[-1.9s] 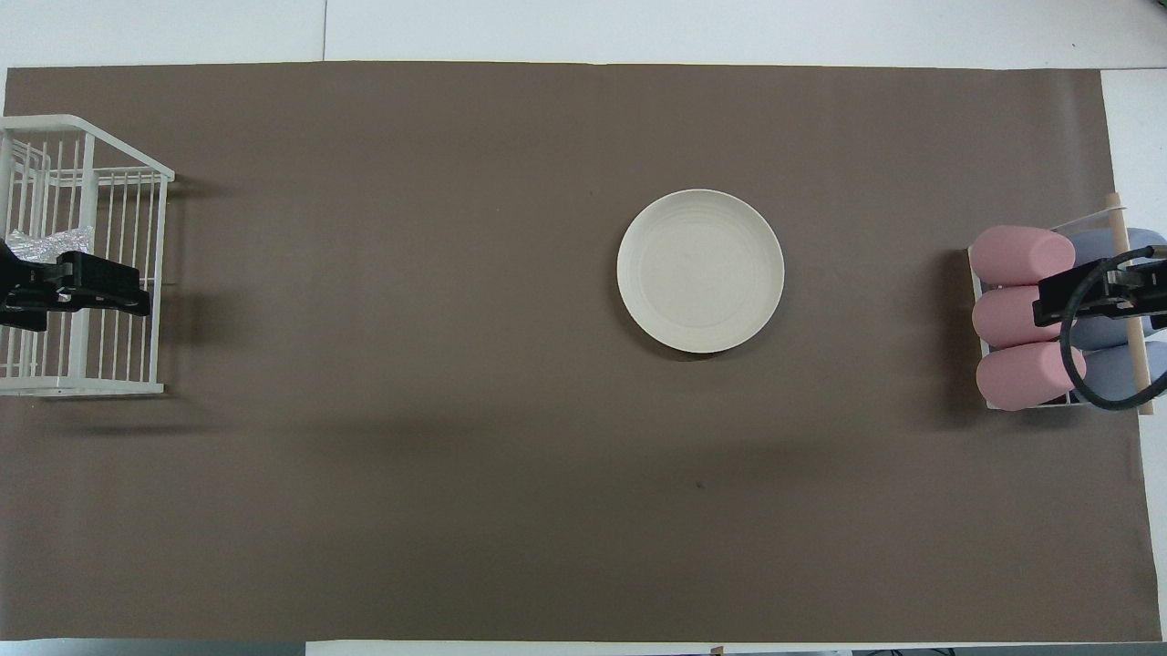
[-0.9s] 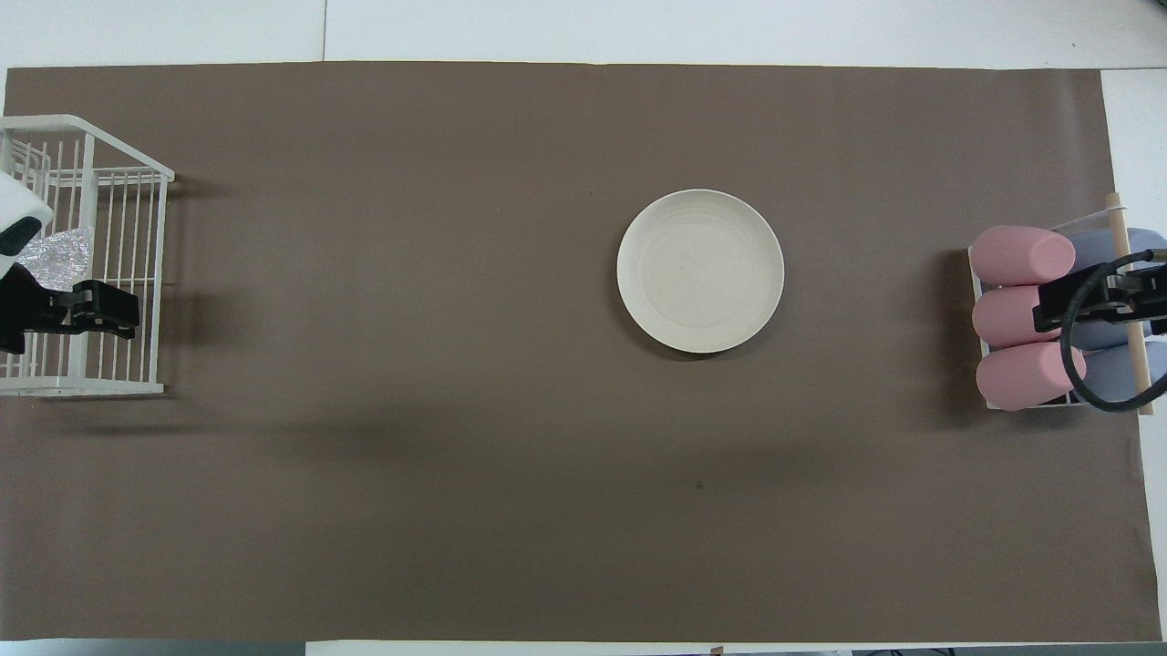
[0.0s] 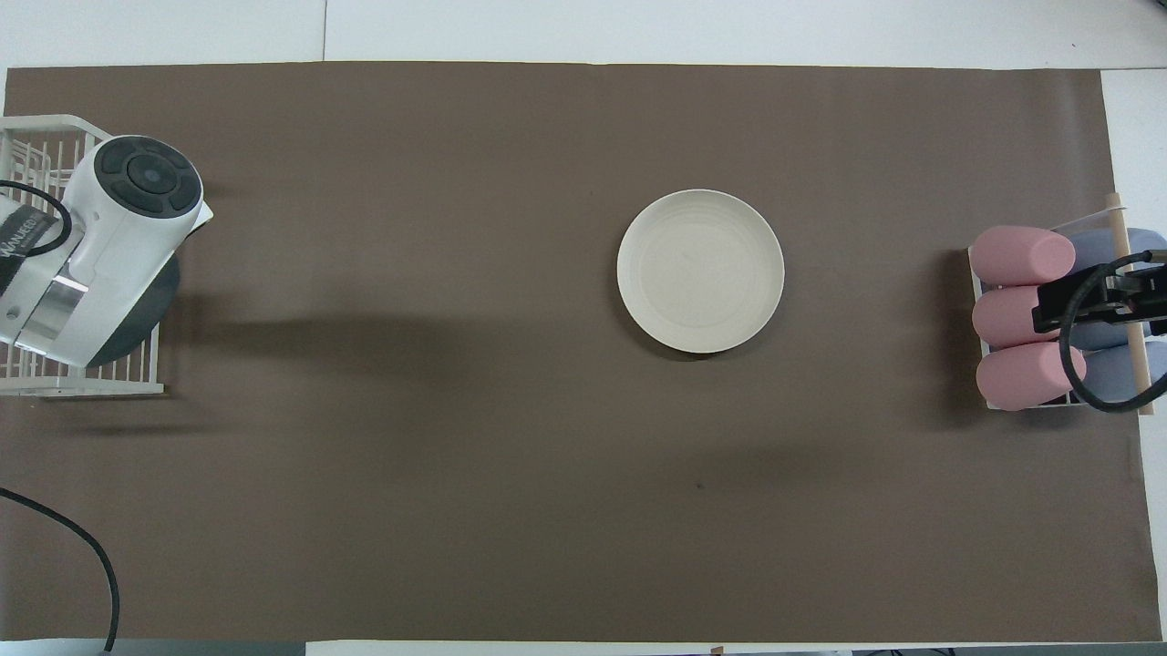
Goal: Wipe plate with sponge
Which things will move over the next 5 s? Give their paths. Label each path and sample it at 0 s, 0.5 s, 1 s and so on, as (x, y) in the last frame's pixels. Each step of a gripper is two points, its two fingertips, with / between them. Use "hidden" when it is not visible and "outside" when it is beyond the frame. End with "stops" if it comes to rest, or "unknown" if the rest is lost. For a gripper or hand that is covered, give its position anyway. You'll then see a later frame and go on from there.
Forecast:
silver mesh sponge: hidden hidden hidden hidden hidden (146, 284) (187, 269) (267, 304) (351, 373) (422, 416) (432, 421)
robot's left gripper: (127, 289)/(30, 279) (117, 268)/(21, 256) (115, 265)/(30, 253) (68, 256)/(62, 255) (50, 246)/(47, 246) (119, 252)/(116, 253) (147, 227)/(145, 229) (230, 278)/(230, 280) (309, 360)/(309, 361) (382, 405)/(383, 405) (390, 411)/(391, 412)
robot's right gripper: (1152, 321)/(1041, 319) (1146, 324)/(1035, 318) (1146, 324)/(1035, 317) (1146, 325)/(1035, 316) (1146, 331)/(1034, 311) (1069, 352)/(970, 300) (980, 379)/(902, 300) (840, 434)/(785, 334) (680, 466)/(641, 363) (554, 471)/(545, 364) (468, 534)/(459, 436)

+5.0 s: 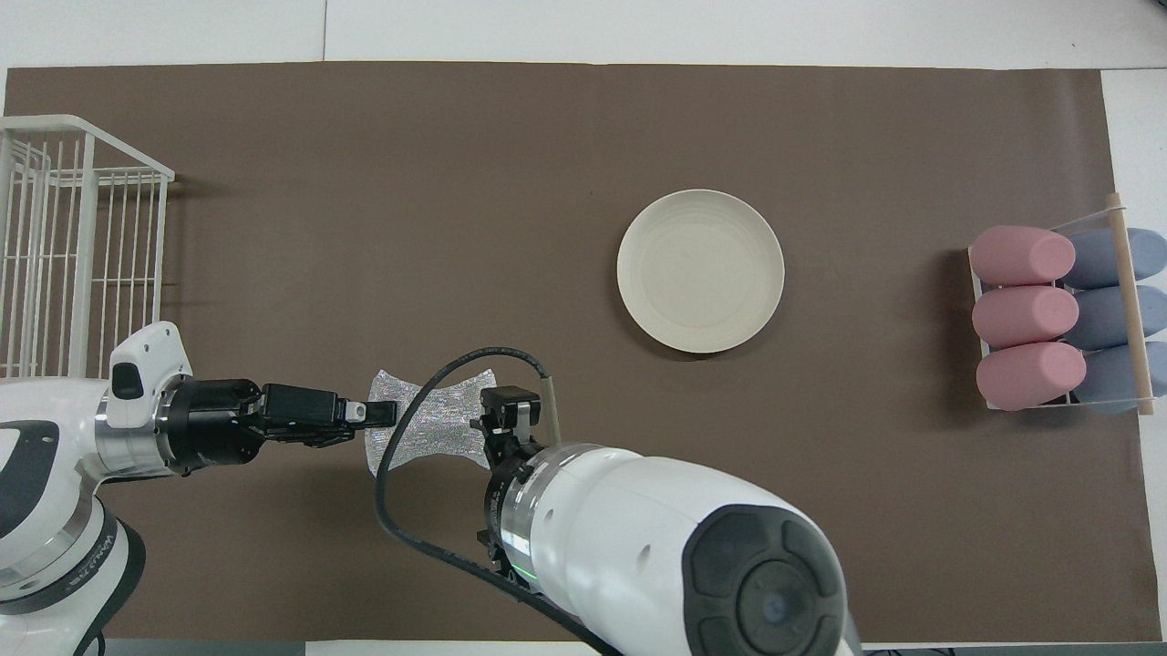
silver mesh sponge: (432, 421) (428, 425) (425, 425) (423, 424) (425, 423) (435, 426) (482, 414) (599, 353) (651, 330) (685, 313) (708, 299)
robot's left gripper: (390, 411)/(391, 412) (389, 415)/(390, 415) (389, 415)/(390, 416) (389, 417)/(390, 418) (388, 417)/(388, 417) (391, 424)/(392, 425) (377, 426)/(388, 441) (362, 425)/(370, 443) (334, 414)/(316, 426) (267, 409)/(222, 412) (205, 388)/(139, 386)
robot's right gripper: (466, 533)/(456, 436) (457, 509)/(450, 415) (450, 481)/(445, 387) (443, 463)/(440, 372) (432, 434)/(431, 404) (439, 429)/(438, 417) (489, 410)/(486, 400) (604, 335)/(600, 328) (658, 323)/(654, 317) (695, 309)/(690, 304) (728, 288)/(723, 283)

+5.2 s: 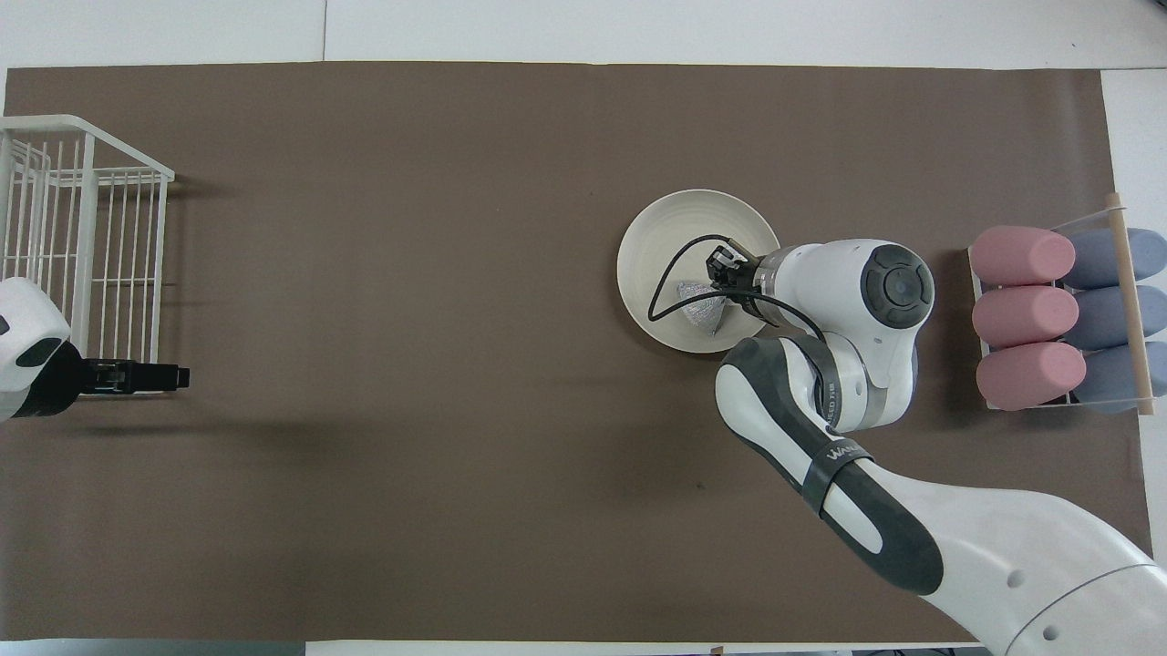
silver mesh sponge: (717, 293) (670, 306) (722, 285) (710, 286) (708, 286) (717, 284) (689, 280) (633, 314) hidden hidden (518, 405)
robot's left gripper: (177, 375)/(108, 376) (173, 373)/(104, 374) (174, 373)/(105, 374) (175, 373)/(105, 373) (180, 372)/(110, 372) (180, 372)/(111, 372) (181, 372)/(112, 373) (228, 355)/(173, 373) (290, 342)/(273, 376) (328, 369)/(336, 397) (410, 401)/(423, 421)
robot's right gripper: (711, 291)/(706, 286) (678, 296)/(673, 291) (736, 271)/(730, 267) (679, 293)/(674, 289) (720, 276)/(714, 272) (718, 276)/(713, 273) (680, 291)/(675, 286) (653, 299)/(647, 291) (559, 409)/(554, 399) (534, 417)/(530, 407) (534, 416)/(530, 406)

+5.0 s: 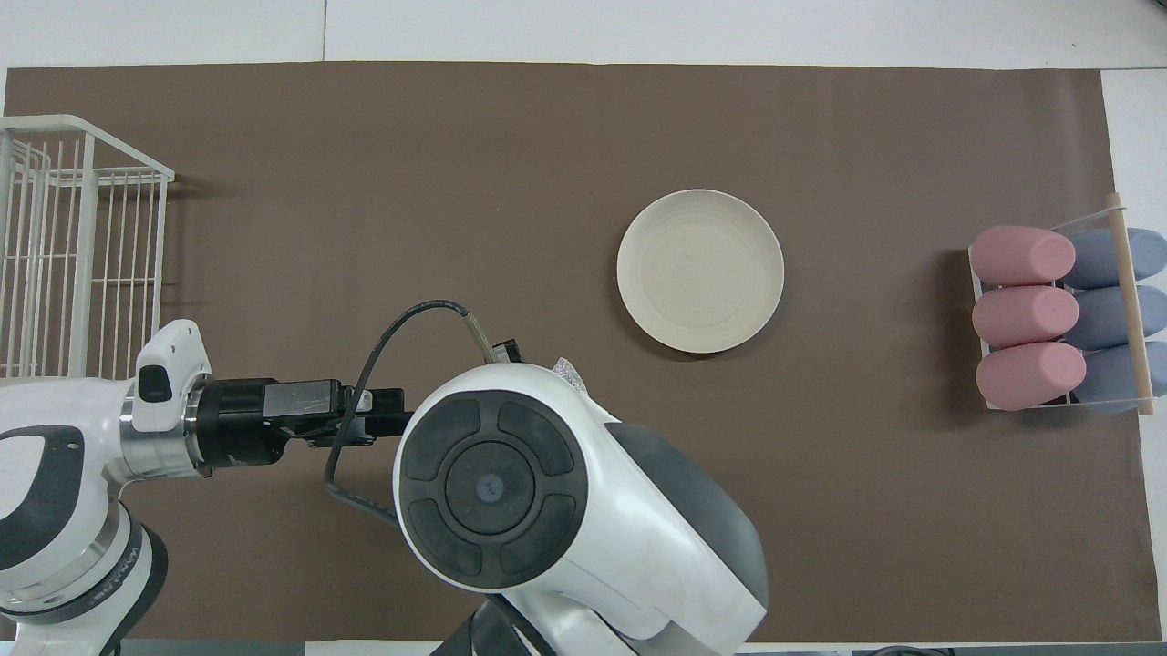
silver mesh sponge: (518, 405) (518, 405) (518, 404) (517, 401) (507, 401) (456, 397) (354, 380) (225, 342) (119, 344) hidden hidden
robot's left gripper: (401, 398)/(414, 419) (480, 426)/(481, 442) (494, 419)/(494, 425) (491, 419)/(492, 421) (479, 411)/(480, 412) (421, 409)/(420, 410) (333, 391)/(331, 393) (199, 340)/(195, 342) (65, 340)/(59, 341) outside outside
robot's right gripper: (534, 416)/(530, 406) (534, 416)/(530, 406) (534, 416)/(530, 406) (538, 420)/(528, 396) (675, 397)/(617, 314) (998, 350)/(890, 309) (1097, 320)/(984, 309) (1132, 313)/(1021, 308) (1133, 312)/(1022, 308) (1134, 313)/(1022, 308) (1148, 313)/(1036, 306)

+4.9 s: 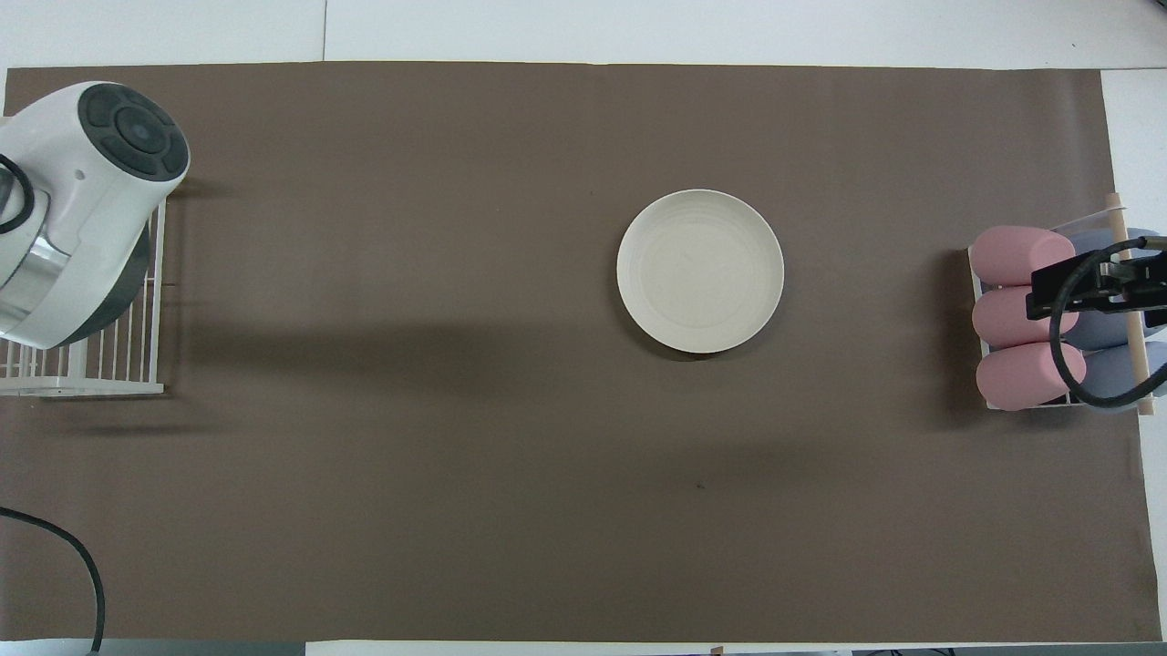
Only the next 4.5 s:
robot's left gripper: outside (21, 250)/(16, 250) (51, 266)/(45, 266) (88, 269)/(36, 271) (128, 260)/(38, 271) (121, 246)/(20, 276) (40, 294)/outside (113, 359)/(12, 381) (114, 284)/(17, 306) (129, 303)/(31, 323)

